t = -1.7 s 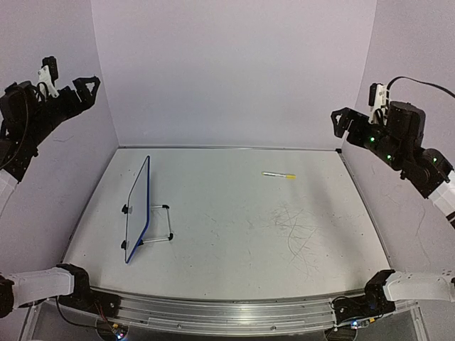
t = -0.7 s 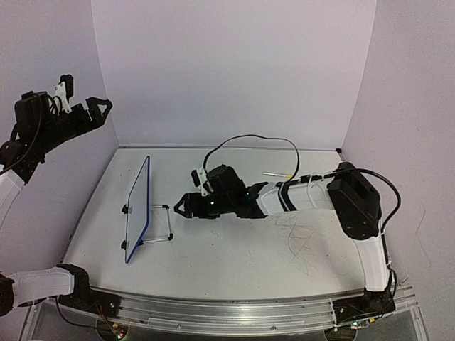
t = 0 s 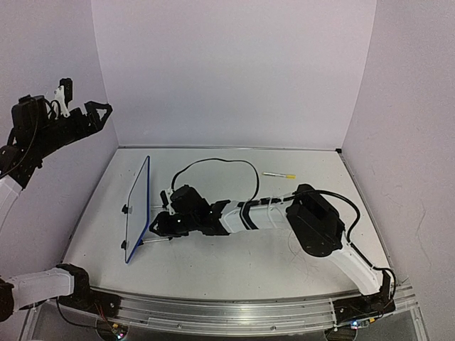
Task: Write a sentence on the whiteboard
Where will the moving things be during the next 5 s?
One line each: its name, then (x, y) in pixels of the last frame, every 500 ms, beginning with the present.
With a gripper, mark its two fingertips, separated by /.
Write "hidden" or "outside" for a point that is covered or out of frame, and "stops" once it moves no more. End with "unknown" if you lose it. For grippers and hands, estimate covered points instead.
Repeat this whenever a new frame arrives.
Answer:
blue-framed whiteboard: (139, 210) (140, 210) (141, 210) (141, 210) (141, 210) (141, 210) (146, 210) (186, 207) (218, 205) (224, 205) (226, 205)
left gripper: (112, 109)/(109, 106) (112, 110)/(110, 107) (113, 111)/(110, 108) (113, 111)/(110, 108) (113, 112)/(110, 109) (114, 114)/(111, 112) (114, 115)/(111, 113) (124, 131)/(122, 132) (162, 186)/(163, 189) (186, 206)/(188, 211) (195, 206)/(196, 212)
right gripper: (150, 230)/(152, 225) (156, 233)/(157, 224) (161, 236)/(161, 224) (167, 238)/(165, 226) (171, 237)/(168, 225) (170, 239)/(167, 228) (176, 243)/(174, 234) (215, 236)/(213, 230) (247, 229)/(245, 225) (263, 218)/(260, 211) (277, 215)/(273, 205)

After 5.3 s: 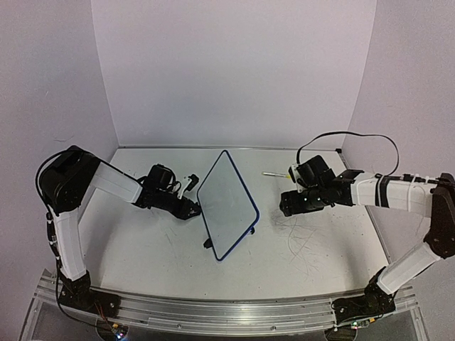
blue-framed whiteboard: (227, 205) (229, 207) (229, 205) (227, 199) (225, 198) (227, 197) (230, 196) (236, 196) stops
left gripper: (198, 206)/(199, 212) (196, 212)/(194, 218) (192, 222)/(189, 235) (200, 232)/(197, 247) (195, 213)/(194, 219) (199, 216)/(197, 224) (204, 224)/(201, 236) (218, 234)/(214, 249) (227, 233)/(223, 244) (226, 224)/(224, 229) (217, 205)/(215, 209)
right gripper: (285, 215)/(280, 205) (286, 214)/(282, 204) (294, 205)/(292, 194) (294, 196)/(291, 188) (286, 200)/(285, 195) (287, 198)/(286, 194) (290, 194)/(289, 190) (293, 191)/(291, 188) (302, 195)/(299, 188) (311, 197)/(307, 185) (305, 179)/(301, 167)

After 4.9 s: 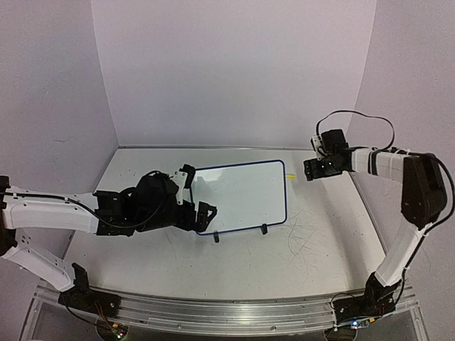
white marker: hidden hidden hidden (285, 176) (324, 157) (279, 156) (248, 150) (245, 144) (241, 152) (239, 163) (236, 175)
yellow marker cap: (291, 176) (291, 176) (291, 178) (294, 184) (328, 171) (282, 179) (250, 178) (244, 172) (241, 178) (233, 186) (224, 194)
left gripper: (216, 209)/(214, 212) (221, 190)/(220, 194) (223, 186)/(222, 189) (224, 184)/(222, 188) (213, 167)/(212, 170) (245, 185)/(245, 189) (255, 190)/(255, 194) (251, 184)/(252, 189) (247, 181)/(249, 185) (238, 188)/(240, 191) (229, 195)/(230, 198)
right gripper: (309, 180)/(305, 168) (290, 175)/(284, 165) (287, 179)/(282, 171) (288, 178)/(286, 175) (324, 161)/(323, 158) (279, 163)/(279, 160) (247, 160)/(248, 157) (244, 155)/(244, 152) (239, 162)/(240, 159) (248, 167)/(248, 164) (256, 171)/(255, 168)

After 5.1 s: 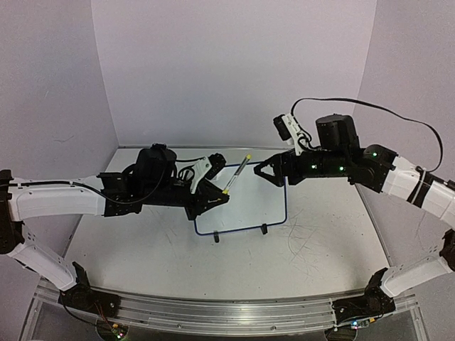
white marker: (235, 176) (236, 182) (238, 188) (239, 193) (238, 198) (239, 203) (238, 204) (248, 198) (297, 169) (309, 152) (305, 149)
yellow marker cap: (223, 195) (221, 201) (221, 206) (222, 210) (222, 214) (221, 217) (220, 218) (217, 216) (200, 206) hidden hidden
left gripper: (227, 196)/(228, 199) (225, 201)/(226, 204) (226, 207)/(226, 210) (226, 211)/(227, 214) (226, 216)/(226, 219) (225, 219)/(225, 222) (224, 221)/(224, 224) (221, 218)/(221, 221) (203, 209)/(204, 211) (168, 211)/(168, 213) (156, 222)/(155, 225)
right gripper: (255, 171)/(255, 168) (241, 189)/(240, 184) (236, 190)/(234, 186) (230, 196)/(228, 193) (232, 203)/(230, 201) (233, 208)/(232, 206) (232, 210)/(231, 207) (243, 203)/(242, 200) (295, 172)/(295, 169) (307, 153)/(307, 150) (304, 150)/(304, 147)

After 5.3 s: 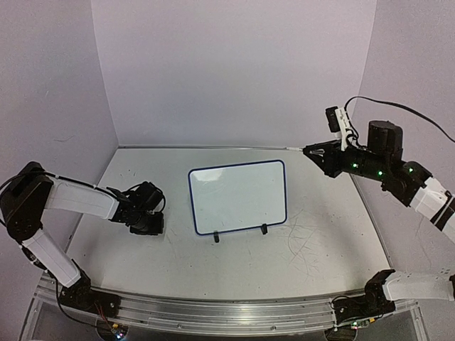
white marker: (304, 150) (308, 151) (309, 153) (306, 152) (302, 151) (295, 150) (291, 148) (289, 148) (288, 149) (284, 152) (268, 156)
left gripper: (161, 229)/(160, 232) (163, 224)/(161, 234) (161, 193)/(161, 198) (174, 172)/(174, 175) (188, 172)/(188, 176) (193, 182)/(193, 186) (195, 191)/(196, 196) (196, 194)/(196, 197) (196, 191)/(196, 193) (197, 188)/(197, 190) (197, 188)/(197, 190)
right gripper: (304, 151)/(304, 148) (306, 153)/(306, 150) (307, 154)/(307, 151) (304, 153)/(304, 150) (302, 152)/(302, 150) (294, 151)/(294, 149) (289, 149)/(289, 147) (288, 149)/(288, 147) (287, 151)/(287, 148) (283, 154)/(283, 151) (267, 157)/(267, 154)

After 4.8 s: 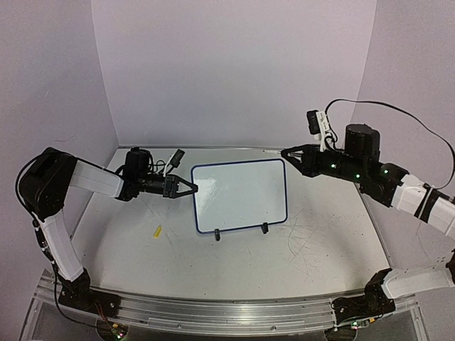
white marker: (282, 153) (240, 163) (214, 175) (209, 178) stops
right gripper: (282, 154)/(282, 151) (239, 164)/(239, 162) (212, 176)/(213, 173) (206, 180)/(207, 177) stops

